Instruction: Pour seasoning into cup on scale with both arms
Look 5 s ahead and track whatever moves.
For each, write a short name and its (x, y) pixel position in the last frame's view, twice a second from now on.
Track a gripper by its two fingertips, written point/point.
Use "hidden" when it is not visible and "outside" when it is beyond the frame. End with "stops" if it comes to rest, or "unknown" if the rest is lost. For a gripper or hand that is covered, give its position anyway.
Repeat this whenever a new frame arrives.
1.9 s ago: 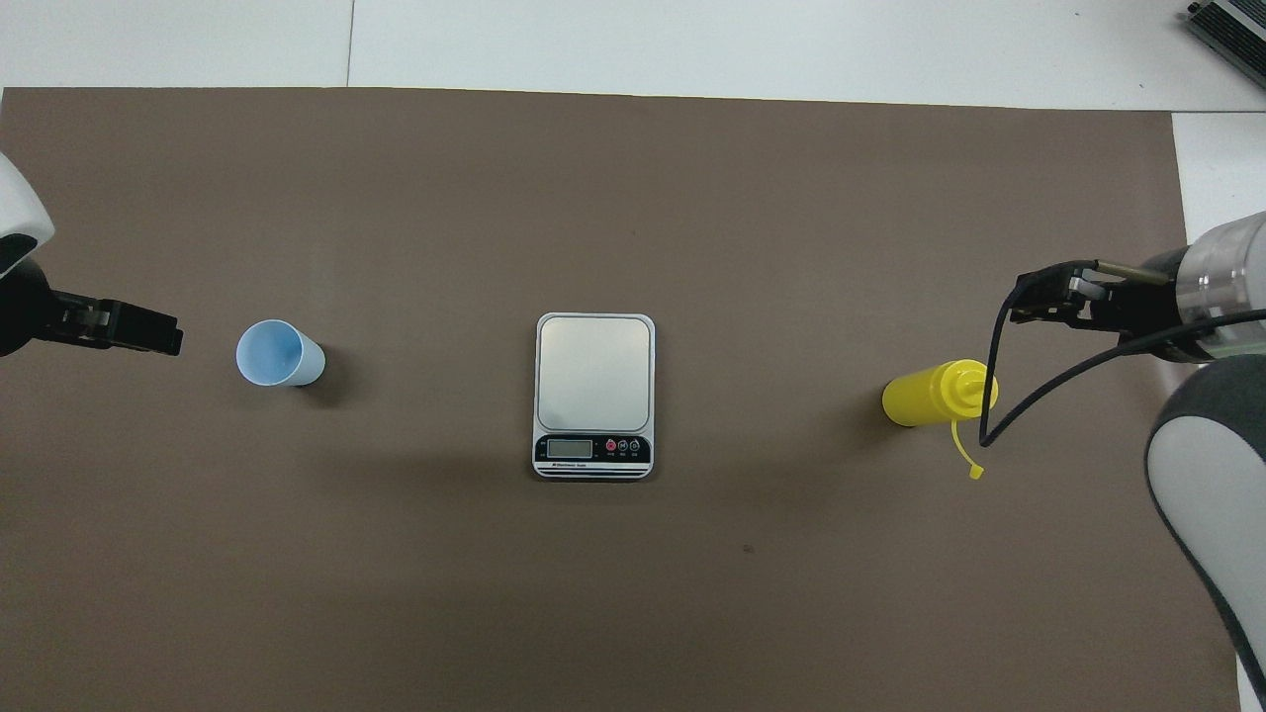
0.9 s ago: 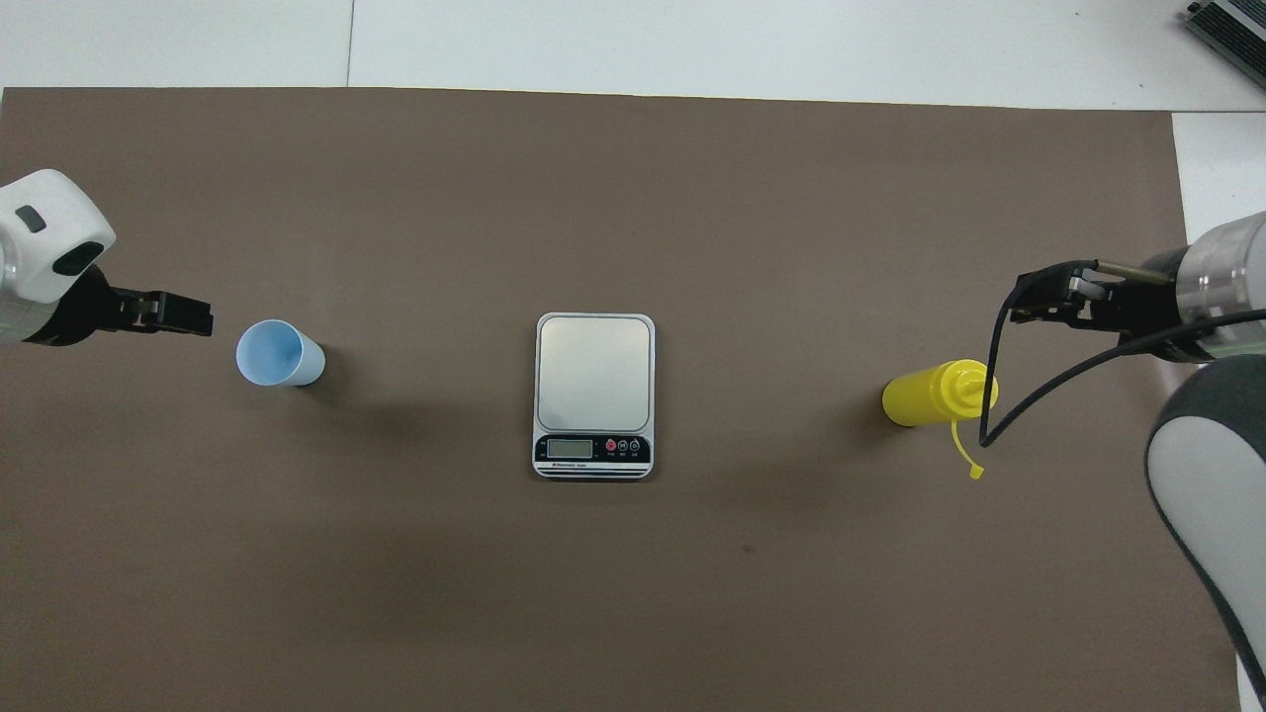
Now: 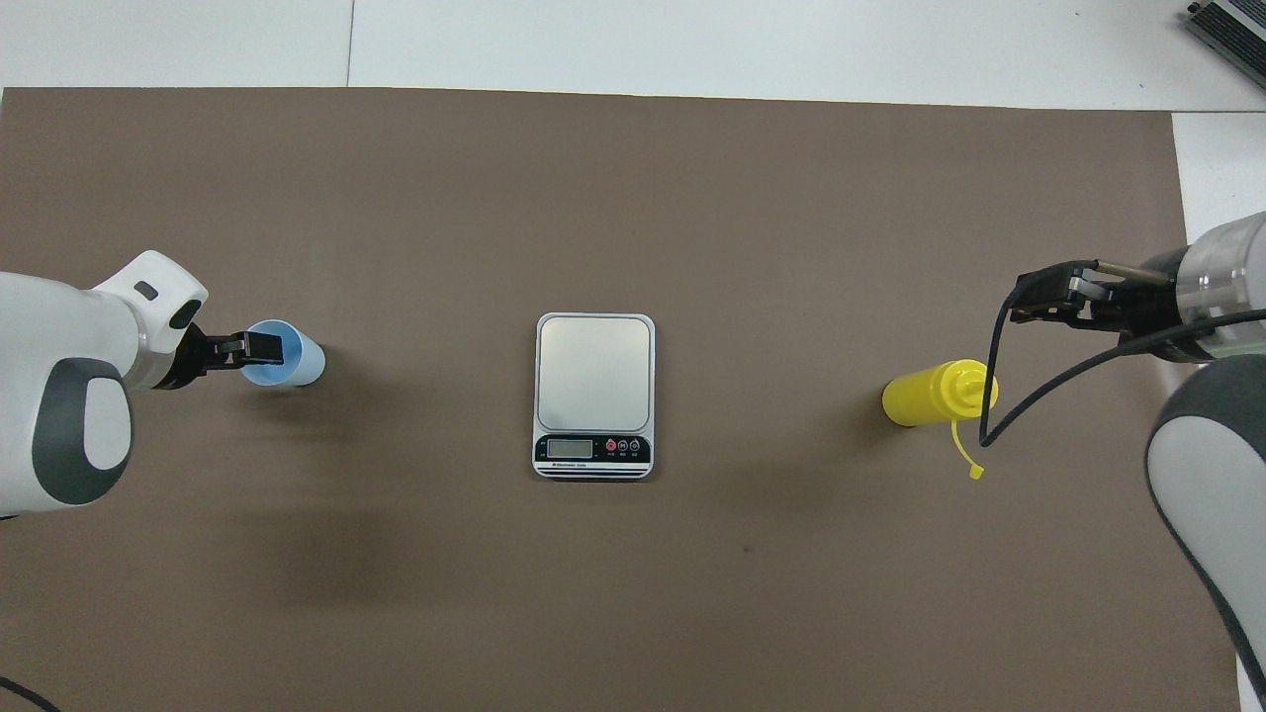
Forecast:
light blue cup: (281, 354) (281, 354) (271, 334) (357, 303) (466, 300) (569, 331) stops
robot's left gripper: (272, 352)/(200, 363) (275, 358)/(235, 365) (244, 338)/(242, 338) (286, 294)/(283, 294) (448, 304)/(445, 304) (546, 332)/(544, 332) (559, 334)/(557, 334) (558, 336)/(552, 336) (573, 318)/(503, 321) (426, 284)/(338, 284) (265, 299)/(170, 286)

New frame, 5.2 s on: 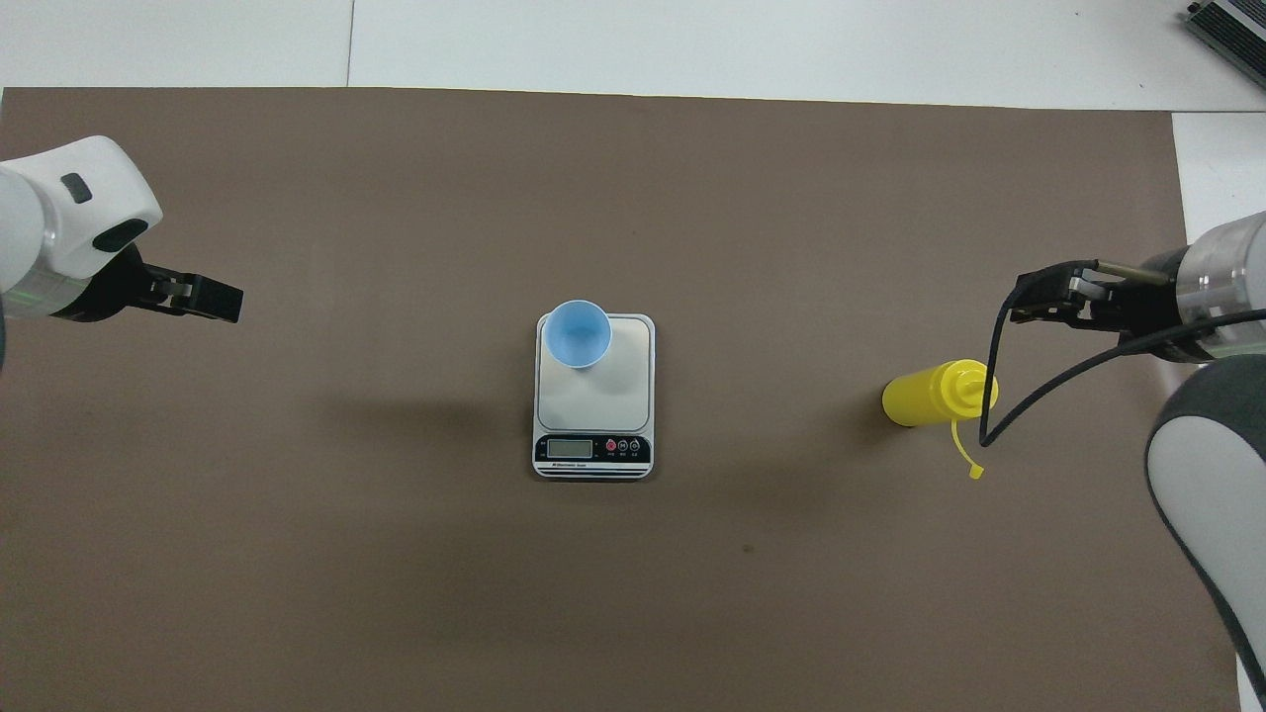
yellow squeeze bottle: (938, 394) (938, 394) (938, 394) (938, 394) (938, 394) (936, 394) (923, 383) (894, 344) (835, 307) (768, 280) (725, 259)
robot's left gripper: (228, 307)/(132, 292) (167, 320)/(58, 303) (161, 322)/(50, 311) (169, 325)/(61, 314) stops
robot's right gripper: (1120, 340)/(1020, 311) (1119, 352)/(1019, 323) (1120, 372)/(1040, 315) (1062, 377)/(1017, 302) (1020, 390)/(989, 319) (959, 409)/(935, 340) (933, 433)/(911, 370) (908, 390)/(898, 342) (831, 335)/(827, 292) (771, 311)/(767, 267) (745, 274)/(737, 229)

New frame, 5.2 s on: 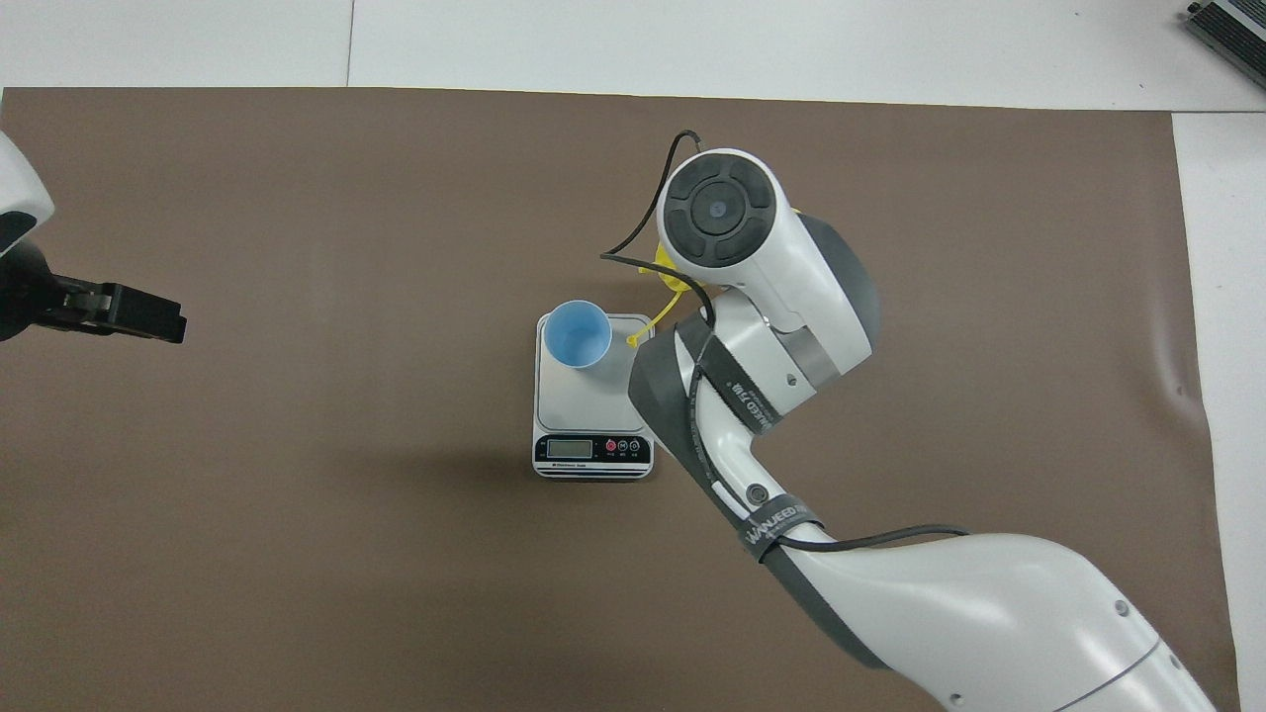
yellow squeeze bottle: (712, 253) (723, 218) (708, 211) (692, 210) (677, 209) (677, 204) (710, 214) (757, 258) (824, 310) (908, 343) (947, 357)
robot's right gripper: (737, 268)/(726, 225) (726, 236)/(708, 194) (695, 238)/(667, 200) (699, 238)/(666, 205) (682, 225)/(645, 196) (680, 223)/(643, 193) (709, 229)/(680, 193) (745, 290)/(727, 246) (810, 339)/(793, 294) (906, 366)/(881, 324) (984, 392)/(964, 348)

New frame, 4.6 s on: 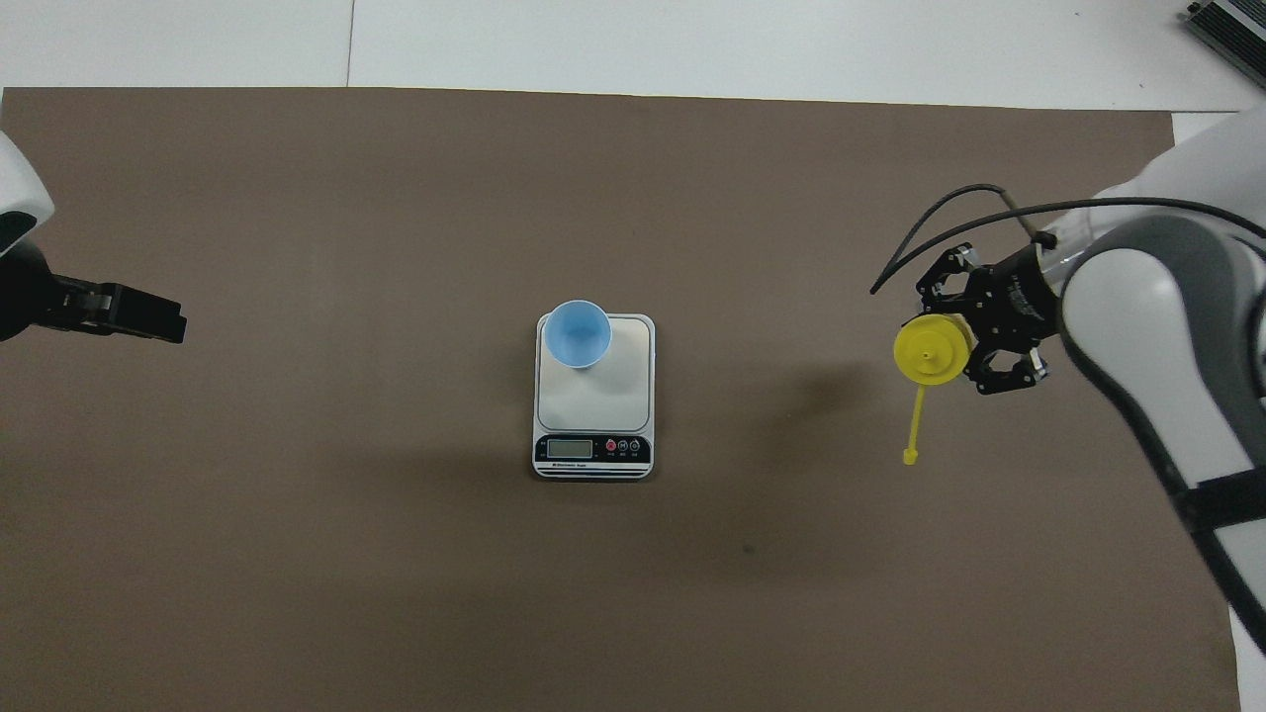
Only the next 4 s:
yellow squeeze bottle: (928, 350) (952, 359) (951, 364) (935, 364) stops
robot's right gripper: (937, 369)/(912, 327) (974, 395)/(956, 351) (931, 385)/(922, 343) (944, 392)/(930, 318) (1031, 398)/(996, 327) (1079, 370)/(1016, 313) (1070, 346)/(983, 311) (1125, 309)/(1023, 282) (1129, 338)/(1023, 317)

